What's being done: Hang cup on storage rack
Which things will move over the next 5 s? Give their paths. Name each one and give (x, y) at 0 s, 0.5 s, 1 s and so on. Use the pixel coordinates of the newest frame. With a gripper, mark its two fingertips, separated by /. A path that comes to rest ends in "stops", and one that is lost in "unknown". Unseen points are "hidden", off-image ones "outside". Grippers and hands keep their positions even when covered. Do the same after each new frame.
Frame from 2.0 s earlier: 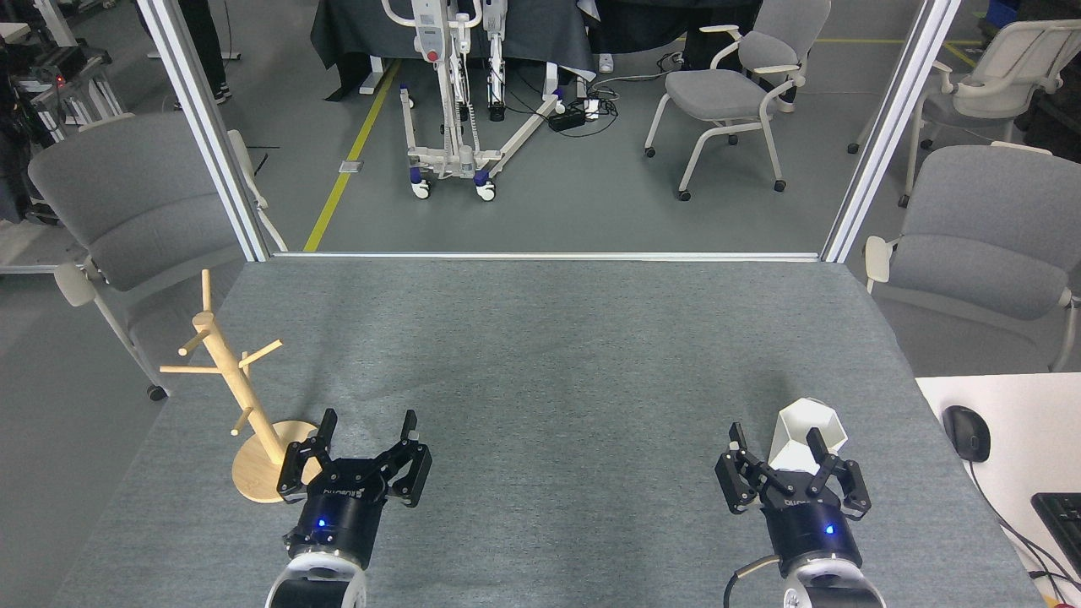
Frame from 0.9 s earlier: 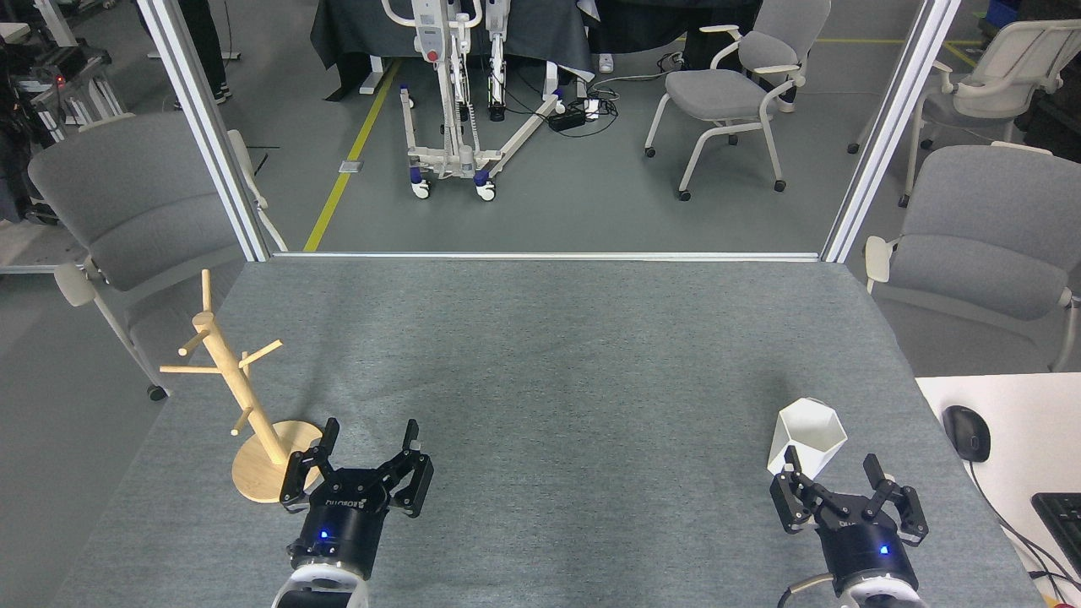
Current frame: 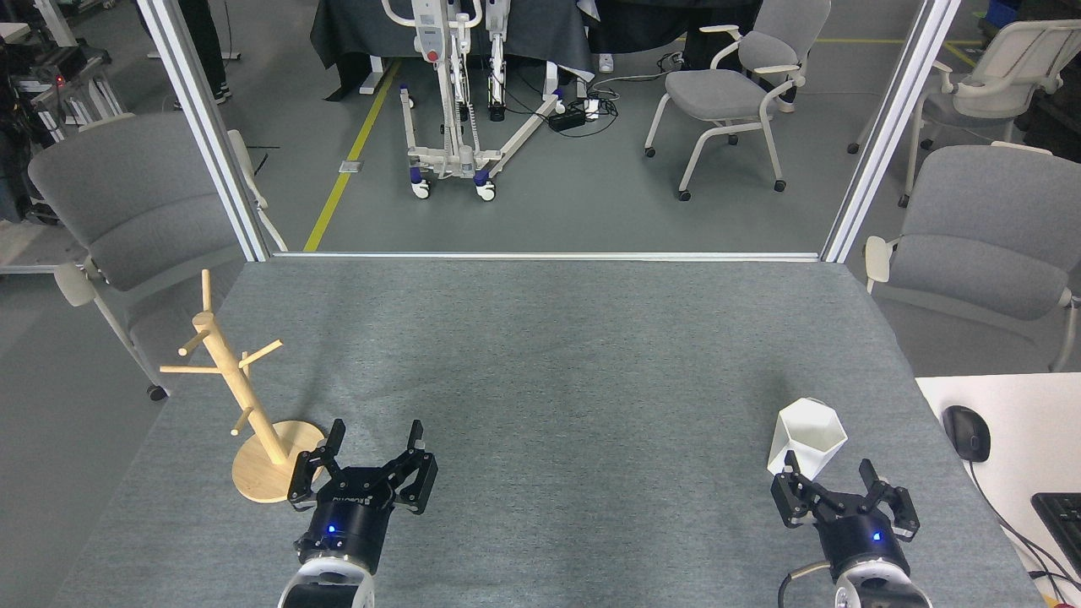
white hexagonal cup: (806, 439) (806, 439) (806, 439) (806, 439) (806, 439) (805, 437) (804, 436) (823, 366) (738, 323) (688, 333) (652, 353)
robot's left gripper: (333, 417)/(405, 416) (334, 420)/(405, 419) (335, 426)/(406, 424) (335, 424)/(406, 422) (335, 421)/(406, 419) (336, 418)/(406, 416) (332, 412)/(404, 410) (329, 403)/(402, 402) (402, 387)/(473, 412) (499, 393)/(557, 449) (563, 359)/(613, 420)
robot's right gripper: (859, 466)/(790, 461) (848, 454)/(781, 448) (846, 440)/(780, 435) (844, 433)/(779, 428) (840, 434)/(775, 429) (834, 425)/(773, 420) (814, 417)/(788, 415) (832, 345)/(806, 346) (751, 303)/(722, 299) (701, 314)/(671, 308) (666, 337)/(636, 332)

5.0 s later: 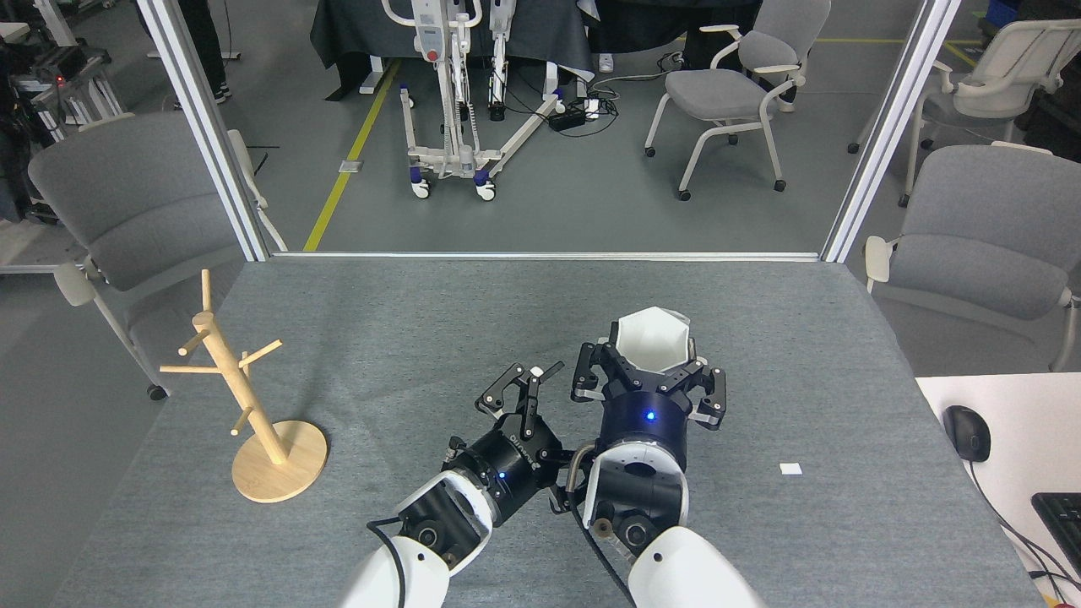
white hexagonal cup: (652, 353) (649, 358) (647, 371) (636, 382) (622, 400) (611, 416) (603, 422) (601, 412) (602, 396) (604, 387) (607, 379)
robot's left gripper: (562, 359)/(612, 420) (600, 369)/(647, 430) (603, 367)/(651, 424) (606, 373)/(655, 427) (597, 391)/(646, 441) (621, 429)/(621, 429) (615, 434)/(615, 434) (608, 434)/(608, 434) (619, 402)/(619, 402) (622, 397)/(622, 397) (625, 396)/(625, 396)
robot's right gripper: (667, 337)/(637, 332) (665, 344)/(635, 340) (663, 356)/(633, 353) (651, 369)/(622, 365) (628, 397)/(602, 394) (618, 415)/(593, 412) (639, 427)/(564, 421) (637, 420)/(561, 415) (631, 384)/(551, 376) (634, 375)/(552, 366) (635, 349)/(549, 344)

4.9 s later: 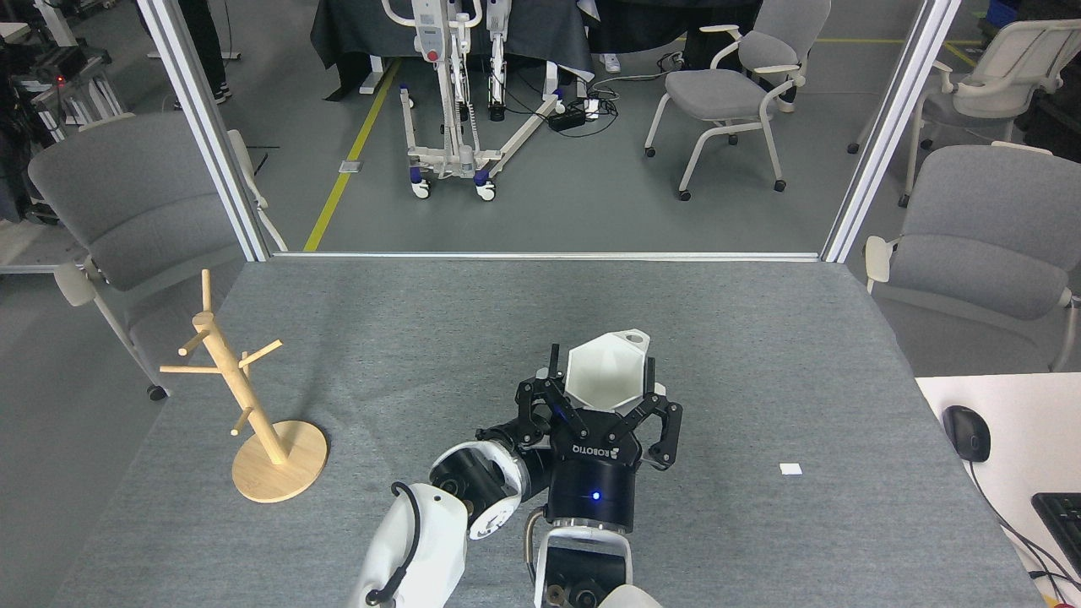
white hexagonal cup: (606, 378) (611, 385) (500, 416) (363, 485) (191, 534) (98, 472) (104, 417) (143, 396) (179, 395) (192, 401) (196, 415)
robot's left gripper: (625, 392)/(625, 392) (624, 396)/(624, 396) (581, 413)/(581, 413) (386, 481)/(386, 481) (197, 551)/(197, 551) (108, 458)/(108, 458) (107, 422)/(107, 422) (148, 394)/(148, 394) (180, 398)/(180, 398) (141, 391)/(219, 414) (149, 415)/(225, 437)
robot's right gripper: (637, 358)/(553, 351) (635, 332)/(548, 329) (819, 277)/(741, 261) (862, 432)/(789, 431) (846, 431)/(774, 431) (831, 424)/(759, 425) (840, 427)/(767, 428) (838, 419)/(765, 420) stops

